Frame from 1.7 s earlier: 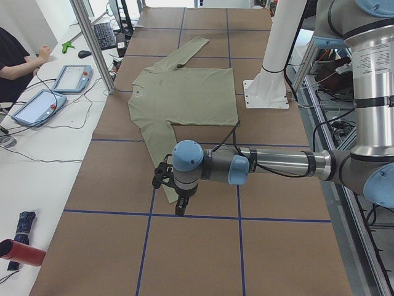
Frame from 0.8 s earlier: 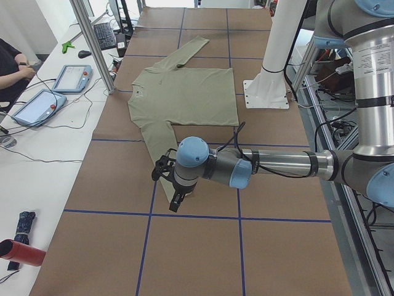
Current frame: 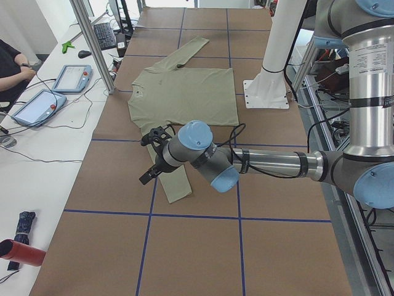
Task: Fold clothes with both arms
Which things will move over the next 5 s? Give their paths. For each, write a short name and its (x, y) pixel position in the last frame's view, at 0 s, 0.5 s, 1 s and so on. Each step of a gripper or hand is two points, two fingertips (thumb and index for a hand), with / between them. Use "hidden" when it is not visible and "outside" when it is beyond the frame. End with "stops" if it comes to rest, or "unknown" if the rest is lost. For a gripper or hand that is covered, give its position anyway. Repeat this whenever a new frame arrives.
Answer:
hand on the left: (30, 68)/(35, 72) (28, 66)/(34, 70) (27, 64)/(34, 68) (26, 63)/(32, 66) (25, 62)/(31, 65) (24, 61)/(29, 64) (22, 60)/(28, 63) (21, 59)/(28, 62) (19, 58)/(27, 61) stops
robot's left gripper: (144, 181)/(161, 167) (145, 180)/(162, 167) (146, 181)/(163, 167) (146, 181)/(164, 168) (146, 181)/(164, 168) (147, 182)/(164, 169) (147, 183)/(164, 170) (147, 184)/(164, 171) (147, 184)/(164, 171) (152, 193)/(168, 179) (160, 210)/(174, 192)
robot's right gripper: (187, 2)/outside (188, 18)/(188, 14) (192, 32)/(193, 28) (196, 37)/(196, 34) (196, 38)/(197, 35) (197, 39)/(197, 36) (197, 39)/(197, 37) (197, 40)/(197, 38) (197, 38)/(197, 38) (194, 35)/(194, 35) (183, 35)/(183, 35)

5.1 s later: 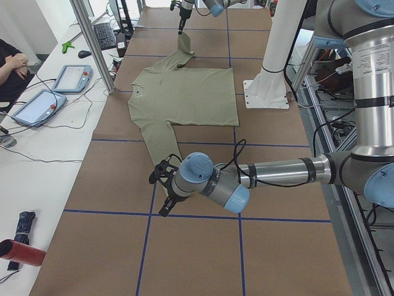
hand on the left: (17, 57)/(26, 60) (17, 58)/(26, 61) (18, 59)/(26, 62) (20, 60)/(27, 64) (22, 62)/(29, 67) (23, 62)/(29, 67) (22, 62)/(29, 67) (22, 61)/(28, 66) (22, 61)/(28, 65) outside outside
hand on the right: (26, 72)/(24, 79) (26, 72)/(24, 79) (27, 72)/(24, 80) (27, 73)/(24, 80) (28, 74)/(25, 81) (28, 74)/(25, 81) (28, 74)/(24, 81) (27, 74)/(24, 81) (27, 72)/(24, 79) (25, 67)/(25, 73) (23, 62)/(25, 67)
robot's left gripper: (164, 210)/(177, 192) (167, 211)/(180, 191) (167, 211)/(179, 192) (167, 211)/(179, 192) (167, 211)/(179, 192) (168, 212)/(180, 193) (165, 211)/(177, 192) (155, 194)/(170, 178) (159, 192)/(173, 177) (172, 194)/(185, 180) (182, 193)/(195, 182)
robot's right gripper: (180, 35)/(180, 35) (168, 35)/(168, 35) (156, 50)/(157, 50) (155, 70)/(156, 69) (160, 86)/(160, 85) (155, 92)/(158, 89) (145, 84)/(152, 76) (143, 58)/(148, 50) (159, 35)/(159, 28) (172, 21)/(171, 16) (179, 17)/(178, 12)

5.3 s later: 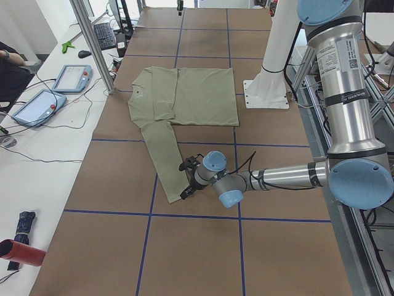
olive long-sleeve shirt: (178, 107) (178, 107) (178, 107) (178, 106) (179, 105) (179, 103) (180, 101) (181, 99) stops
robot's left gripper: (184, 197)/(197, 187) (185, 198)/(196, 189) (184, 197)/(194, 190) (188, 190)/(188, 190) (179, 173)/(180, 172) (151, 132)/(152, 132) (148, 95)/(148, 95) (155, 74)/(155, 74) (166, 66)/(166, 66) (175, 66)/(175, 66) (182, 67)/(183, 66)

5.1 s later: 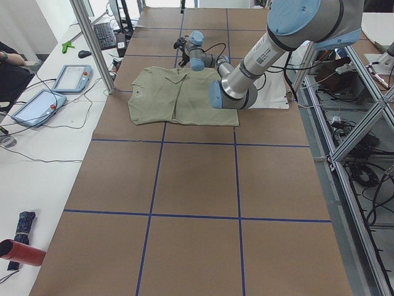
robot's left gripper: (182, 67)/(184, 65) (171, 70)/(179, 62) (163, 76)/(172, 68) (162, 92)/(173, 83) (161, 105)/(173, 95) (161, 106)/(173, 97) stops
robot's right gripper: (182, 15)/(181, 9) (177, 15)/(177, 10) (170, 32)/(170, 26) (168, 53)/(169, 45) (169, 74)/(170, 65) (175, 82)/(175, 74) (175, 84)/(175, 77) (176, 84)/(175, 78) (176, 84)/(176, 78) stops

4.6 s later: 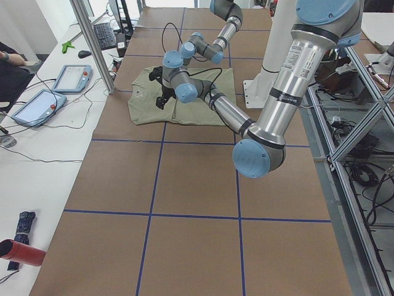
robot's left gripper: (162, 108)/(174, 99) (162, 109)/(174, 100) (161, 109)/(173, 100) (162, 109)/(173, 100) (162, 109)/(174, 99) (162, 108)/(174, 99) (162, 108)/(173, 99) (165, 107)/(175, 96) (187, 104)/(193, 91) (211, 107)/(212, 93) (229, 115)/(226, 104)
robot's right gripper: (176, 85)/(175, 80) (175, 85)/(175, 81) (175, 84)/(175, 81) (174, 78)/(174, 78) (171, 71)/(171, 71) (170, 69)/(170, 69) (170, 72)/(169, 68) (174, 68)/(173, 59) (189, 53)/(190, 48) (206, 54)/(209, 50) (215, 55)/(219, 54)

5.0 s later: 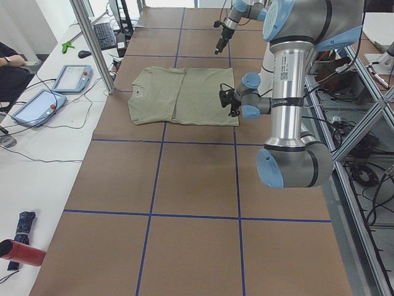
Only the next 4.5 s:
robot's left gripper: (229, 115)/(226, 104) (232, 124)/(229, 114) (235, 125)/(232, 116) (236, 126)/(234, 117) (236, 126)/(234, 118) (236, 126)/(234, 118) (237, 126)/(235, 119) (236, 123)/(235, 119) (235, 118)/(235, 118) (235, 110)/(235, 109)
robot's right gripper: (215, 55)/(219, 54) (215, 55)/(219, 54) (215, 55)/(219, 54) (215, 55)/(219, 54) (215, 55)/(219, 54) (215, 55)/(219, 54) (215, 55)/(219, 54) (215, 56)/(219, 54) (216, 57)/(220, 56) (218, 63)/(224, 61)

